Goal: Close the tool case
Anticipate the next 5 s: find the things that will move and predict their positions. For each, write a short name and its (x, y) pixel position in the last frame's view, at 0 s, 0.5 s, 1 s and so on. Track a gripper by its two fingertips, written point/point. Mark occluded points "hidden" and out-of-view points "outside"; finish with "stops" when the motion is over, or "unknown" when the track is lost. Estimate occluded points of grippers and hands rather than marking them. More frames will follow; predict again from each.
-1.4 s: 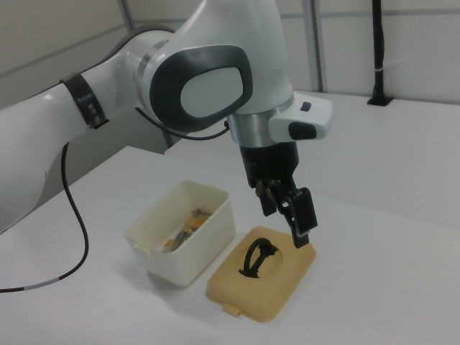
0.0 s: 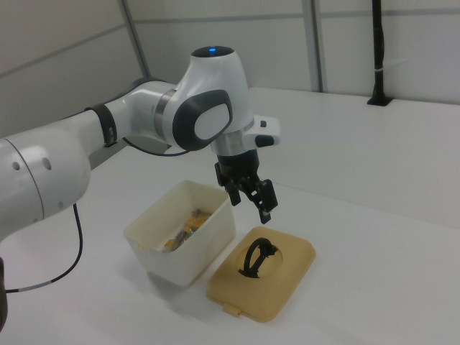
tan lid with black handle: (261, 272) (261, 272) (261, 272) (260, 272) (259, 272) (269, 273) (266, 261) (253, 240) (232, 221) (199, 205) (187, 209)
gripper: (266, 221)/(239, 205) (259, 232)/(234, 218) (263, 250)/(239, 237) (259, 253)/(241, 243) (256, 253)/(249, 249) (260, 253)/(257, 252) (269, 246)/(266, 245) (254, 220)/(251, 219) (226, 194)/(223, 193) (188, 183)/(185, 182) (178, 187)/(175, 187)

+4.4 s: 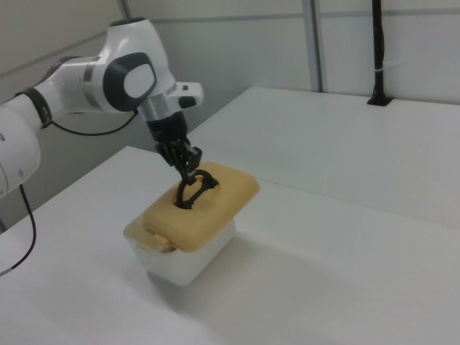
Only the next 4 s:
tan lid with black handle: (201, 205) (189, 208) (178, 212) (177, 214) stops
gripper: (193, 183)/(190, 182) (178, 186)/(176, 185) (170, 191)/(167, 190) (172, 196)/(168, 195) (177, 196)/(162, 192) (173, 184)/(151, 179) (182, 176)/(156, 172) (196, 184)/(167, 180) (208, 190)/(176, 181)

